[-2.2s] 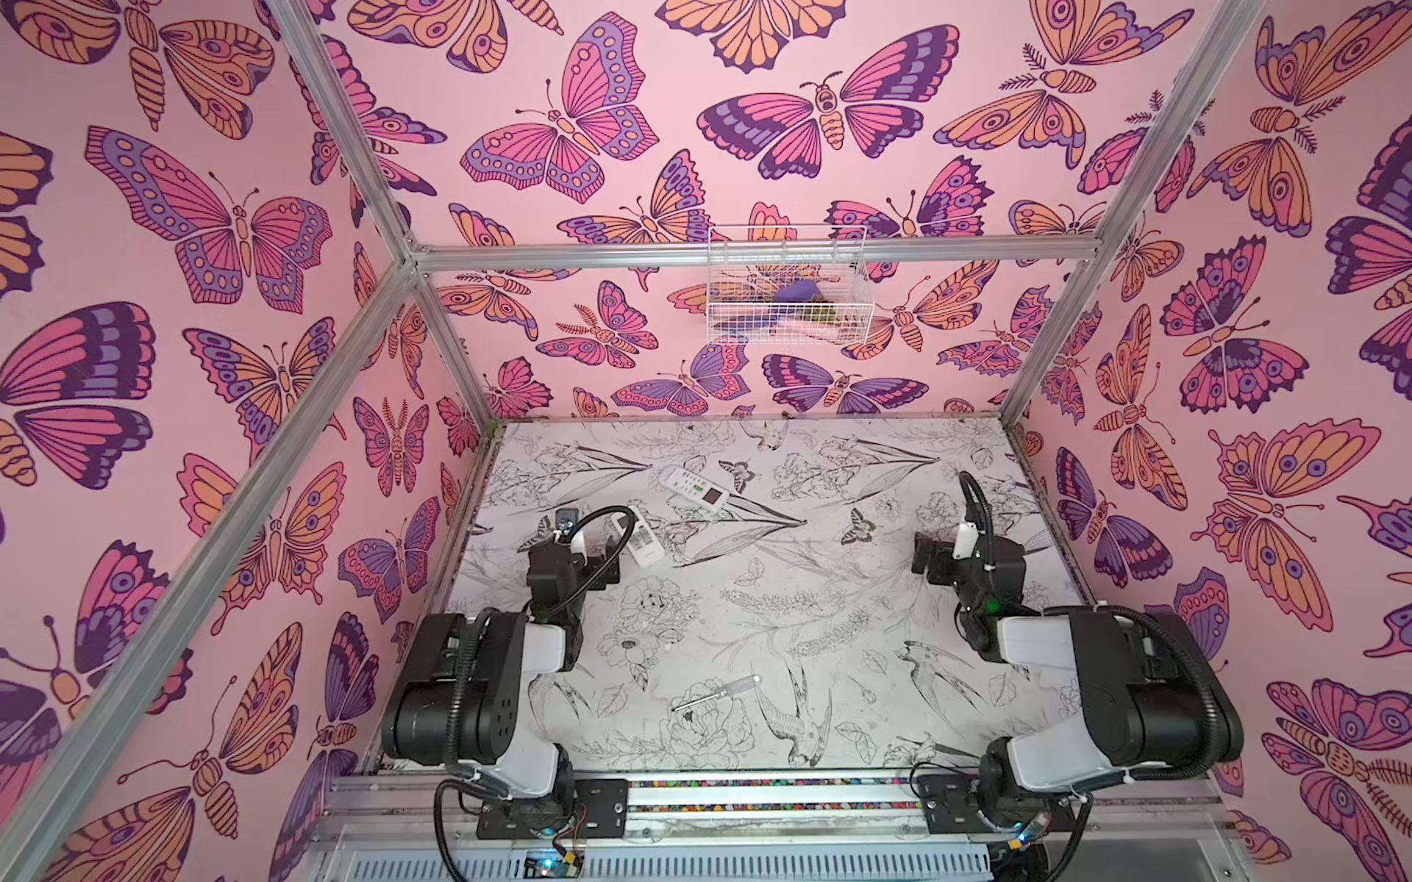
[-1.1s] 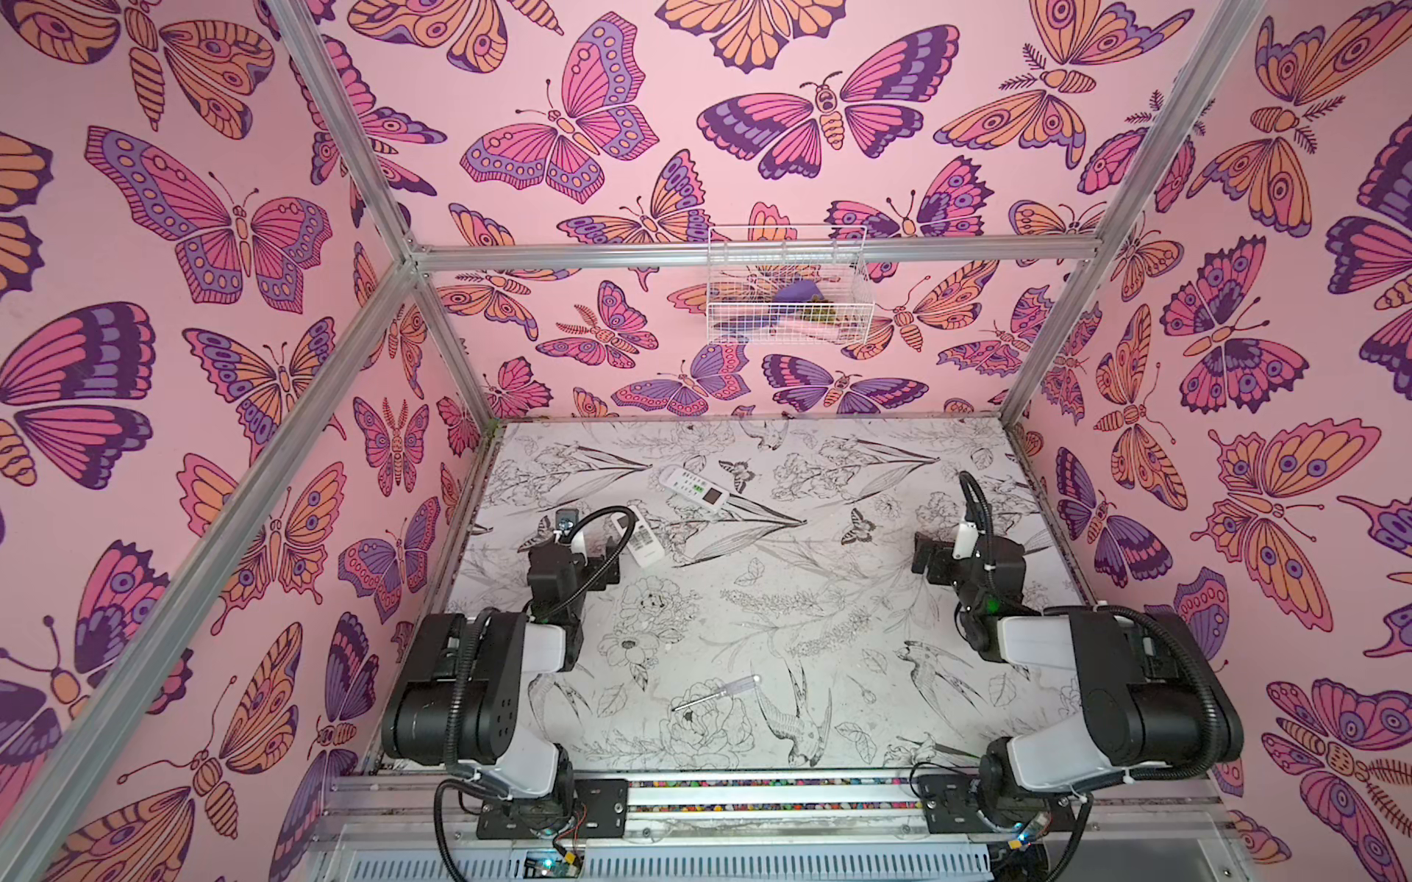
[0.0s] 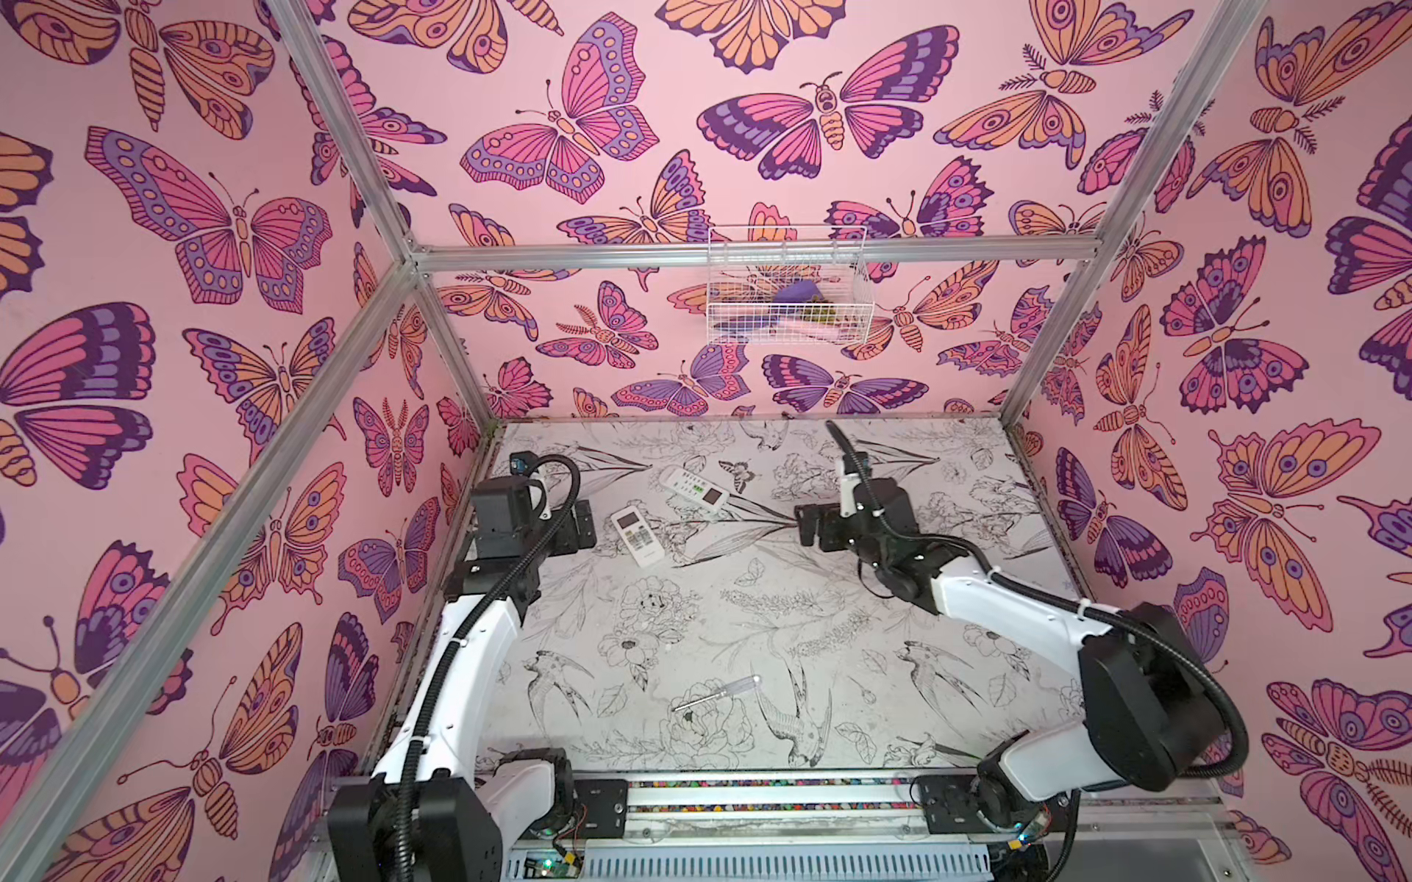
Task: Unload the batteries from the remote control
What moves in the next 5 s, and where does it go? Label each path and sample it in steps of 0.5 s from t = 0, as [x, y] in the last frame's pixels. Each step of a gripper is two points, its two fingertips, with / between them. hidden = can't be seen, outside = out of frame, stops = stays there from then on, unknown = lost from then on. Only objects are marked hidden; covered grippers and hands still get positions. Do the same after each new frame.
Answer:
white remote control: [640, 538] [640, 538] [640, 538] [640, 538] [640, 538] [643, 540] [649, 545] [704, 547] [756, 521] [793, 505] [782, 505]
left gripper: [593, 536]/[587, 516] [596, 540]/[587, 518] [596, 540]/[585, 518] [594, 540]/[580, 516] [591, 539]/[575, 515] [588, 538]/[574, 514] [587, 538]/[574, 514] [607, 538]/[608, 507] [632, 527]/[650, 490] [677, 509]/[696, 438] [700, 517]/[729, 450]
right gripper: [803, 542]/[799, 518] [704, 580]/[695, 553] [655, 604]/[644, 578] [641, 595]/[634, 568] [638, 579]/[649, 557] [641, 572]/[662, 555] [646, 573]/[666, 558] [705, 579]/[727, 563] [760, 554]/[785, 541] [800, 536]/[825, 524] [798, 536]/[817, 521]

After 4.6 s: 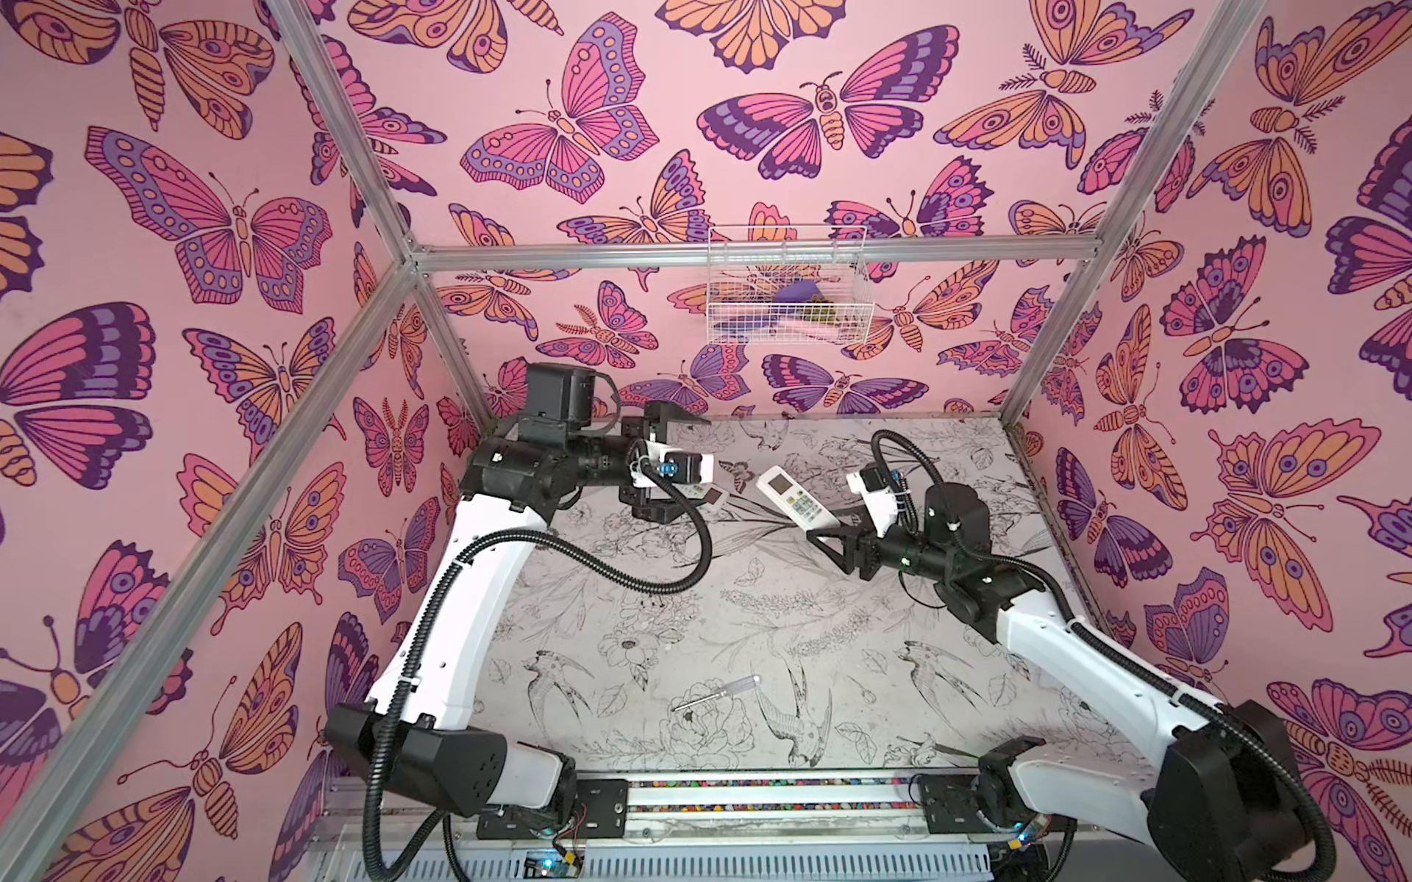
white remote control: [799, 505] [778, 505] [760, 514] [755, 517] [759, 514] [747, 520] [737, 564] [738, 587] stops
white battery cover: hidden hidden hidden hidden hidden [766, 518] [763, 555] [762, 577] stops
left gripper: [688, 505]/[706, 423] [703, 519]/[735, 456] [715, 528]/[744, 477] [722, 527]/[742, 492] [729, 520]/[741, 497] [725, 534]/[730, 515] [722, 583]/[724, 568] [725, 605]/[727, 593] stops
right gripper: [808, 536]/[832, 523] [795, 536]/[813, 521] [783, 547]/[799, 522] [780, 548]/[795, 521] [783, 558]/[802, 520] [804, 576]/[827, 531] [801, 587]/[823, 557] [783, 587]/[800, 571] [768, 582]/[780, 572] stops

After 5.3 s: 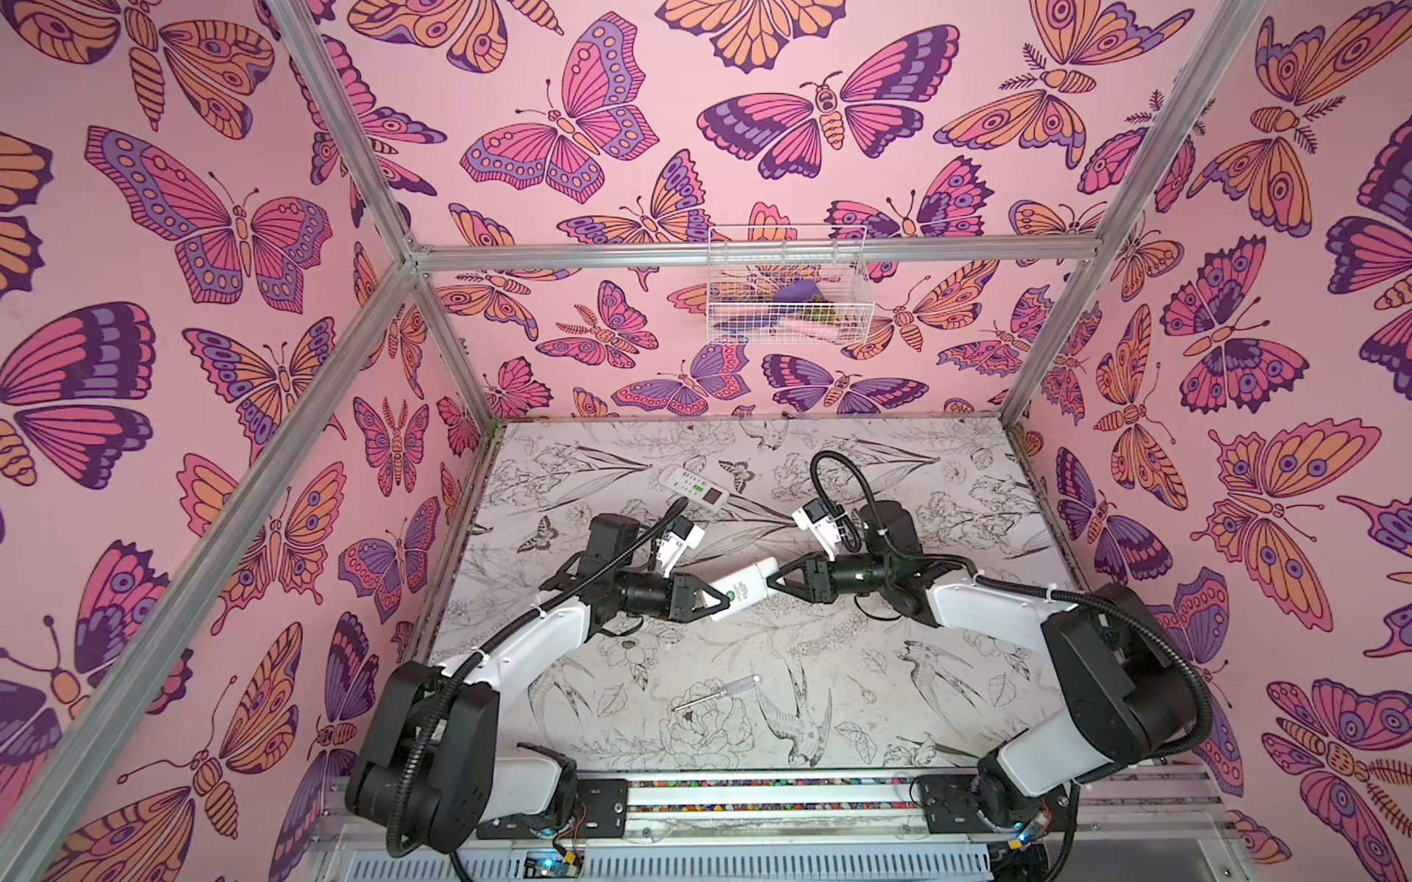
white battery cover: [768, 576] [770, 574] [770, 574] [770, 576] [770, 576] [770, 578] [775, 579] [788, 580] [828, 584] [868, 589] [882, 589]
right gripper: [766, 580]/[774, 573] [767, 580]/[774, 572] [769, 581]/[775, 572] [770, 582]/[777, 573] [772, 582]/[777, 576] [770, 580]/[777, 573] [771, 580]/[778, 573] [780, 580]/[787, 573] [817, 580]/[823, 574] [857, 582]/[862, 576] [871, 582]/[875, 576]

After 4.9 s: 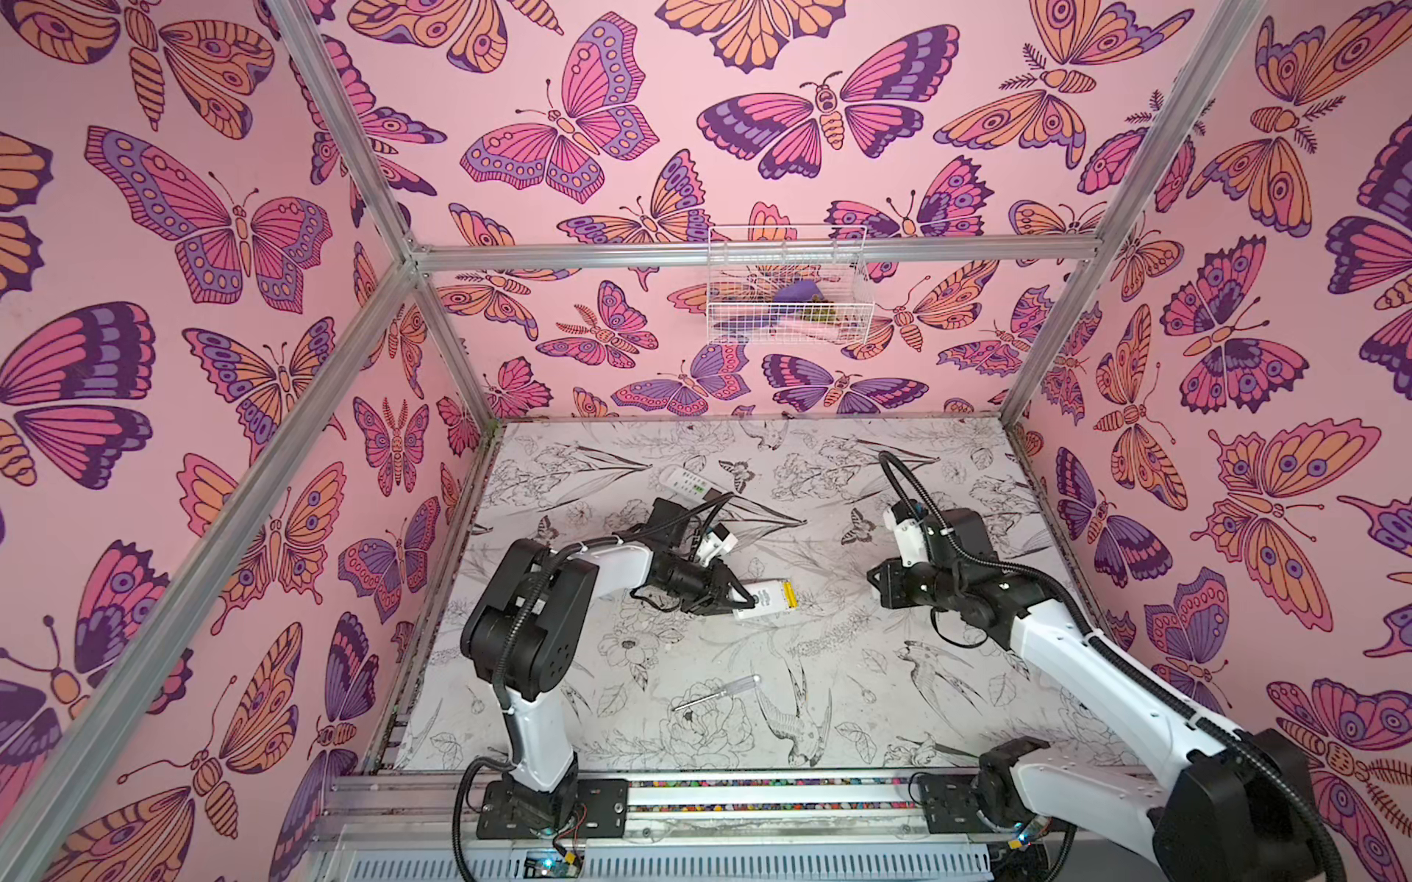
white battery cover: [878, 589] [891, 589] [902, 588] stops
left gripper: [755, 609]/[752, 595] [734, 617]/[751, 597] [717, 611]/[742, 591] [689, 600]/[720, 580] [671, 576]/[690, 557] [648, 564]/[663, 542] [643, 564]/[659, 542] [638, 564]/[654, 542] stops
right gripper: [867, 582]/[871, 576] [880, 583]/[885, 576] [892, 586]/[896, 579] [903, 582]/[905, 573] [904, 582]/[905, 571] [903, 583]/[902, 565] [885, 590]/[885, 570] [820, 641]/[822, 621] [755, 692]/[759, 673] [746, 697]/[746, 675] [739, 688]/[741, 677]

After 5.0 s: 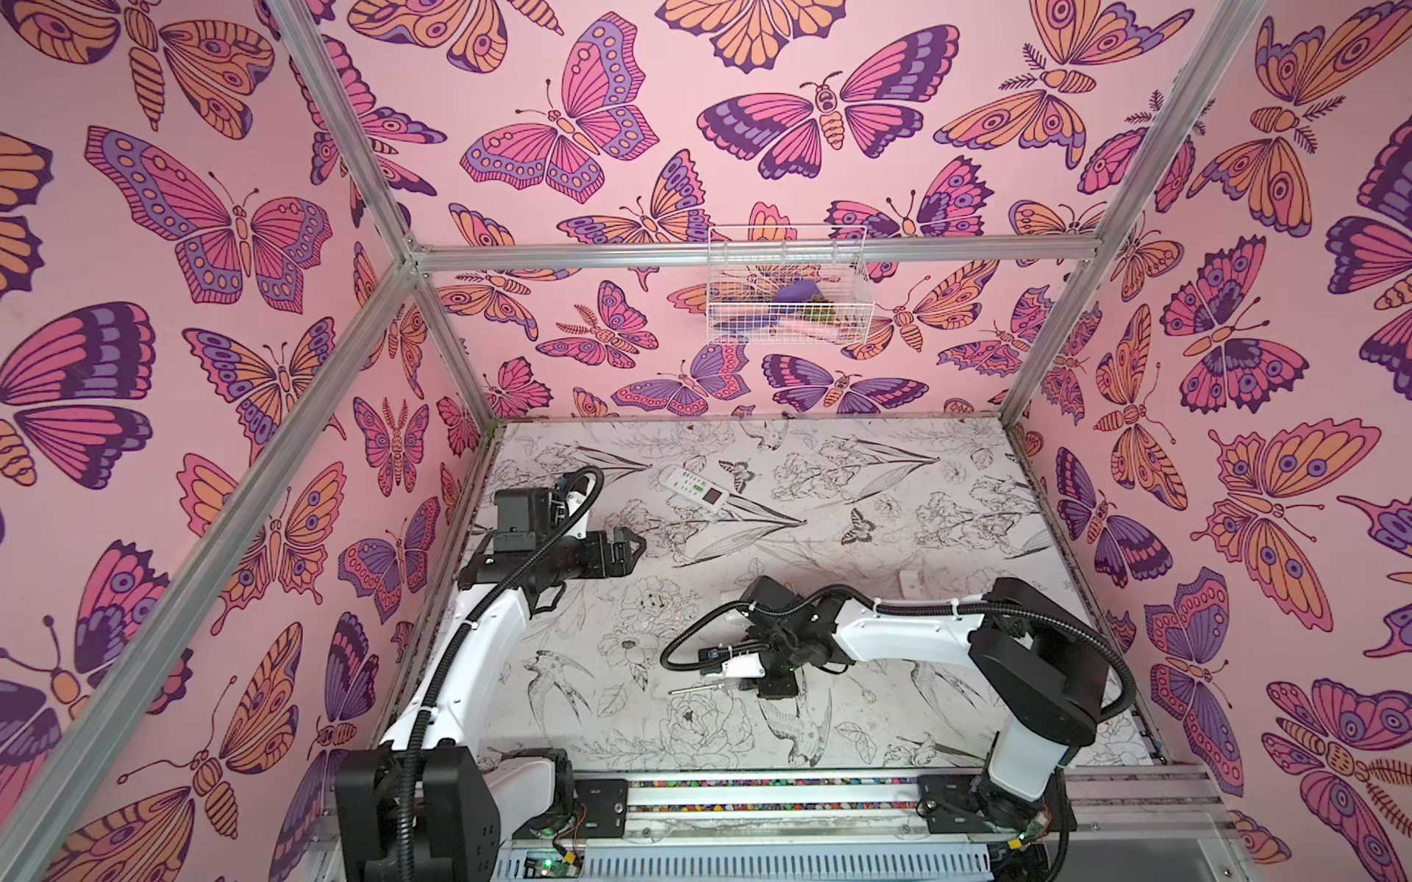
clear-handled screwdriver: [715, 686] [730, 628] [748, 571] [748, 573] [747, 572] [746, 571] [747, 551] [749, 525] [742, 505] [722, 493] [722, 495]
left gripper: [633, 564]/[646, 542] [642, 538]/[668, 507] [678, 538]/[698, 468] [693, 567]/[715, 509] [710, 563]/[726, 524] [727, 559]/[737, 539] [723, 539]/[732, 525] [714, 517]/[724, 503] [701, 501]/[710, 490] [681, 497]/[687, 490] [681, 502]/[685, 495]
right gripper: [739, 688]/[741, 677] [755, 637]/[759, 628] [774, 594]/[779, 585] [774, 606]/[779, 591] [774, 606]/[778, 590] [774, 606]/[777, 589] [788, 597]/[799, 570] [804, 585]/[826, 546] [812, 561]/[838, 524] [805, 519]/[825, 506] [792, 492]/[808, 486]

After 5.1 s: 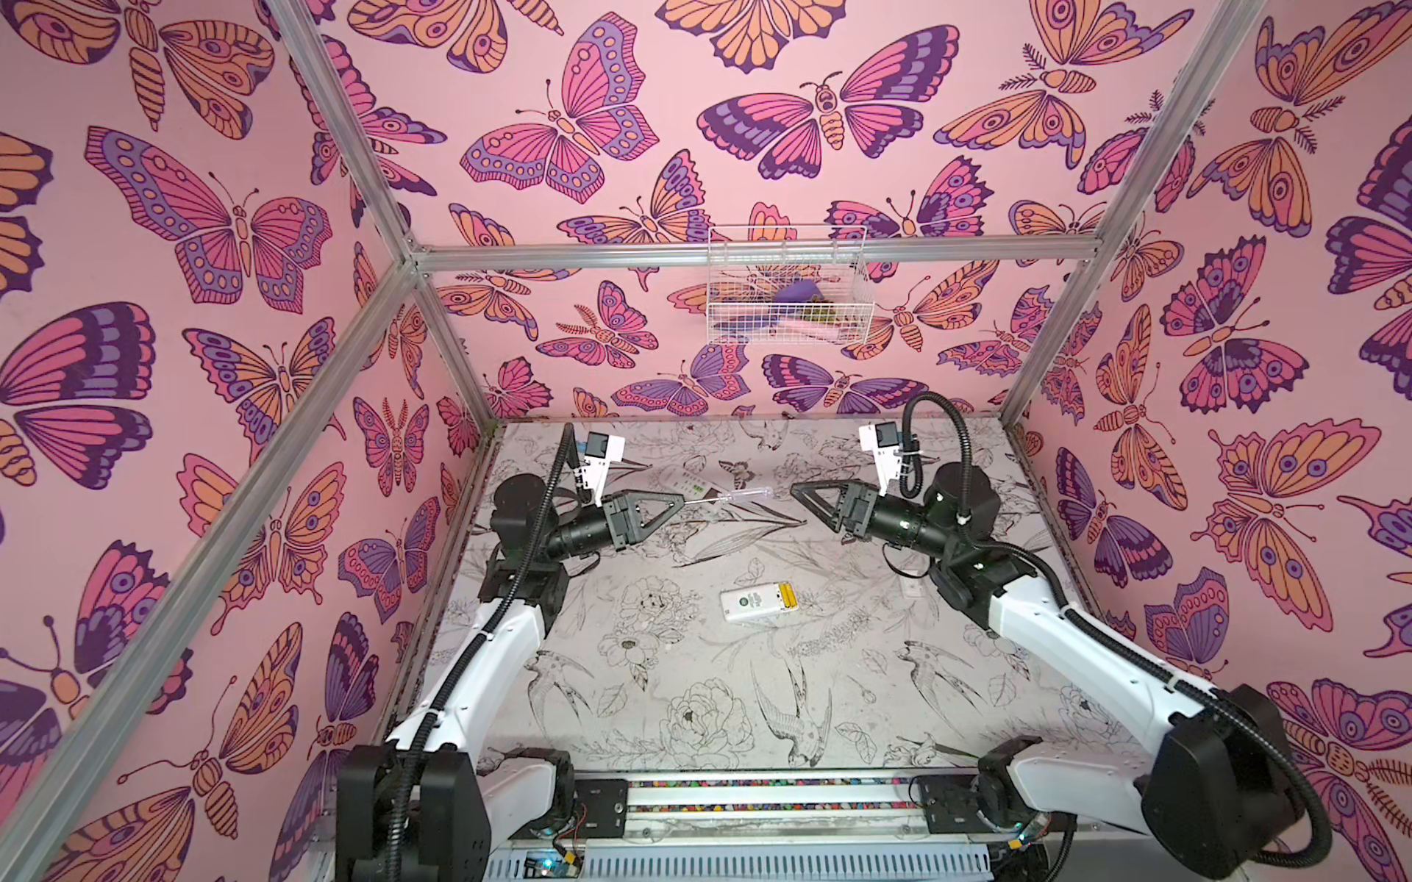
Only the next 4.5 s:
clear-handled screwdriver: [724, 496] [735, 498] [735, 498] [733, 498] [770, 500] [808, 522] [841, 552] [851, 567] stops
left gripper: [682, 503]/[686, 496] [695, 505]/[699, 498] [697, 505]/[702, 498] [697, 507]/[702, 498] [691, 502]/[689, 487] [710, 542]/[713, 524] [739, 598]/[752, 581] [751, 624]/[755, 598] stops
right gripper: [790, 490]/[805, 483] [763, 492]/[772, 485] [737, 501]/[741, 494] [732, 499]/[736, 494] [771, 500]/[775, 494] [811, 523]/[815, 516] [845, 554]/[849, 547] [855, 569]/[860, 562] stops

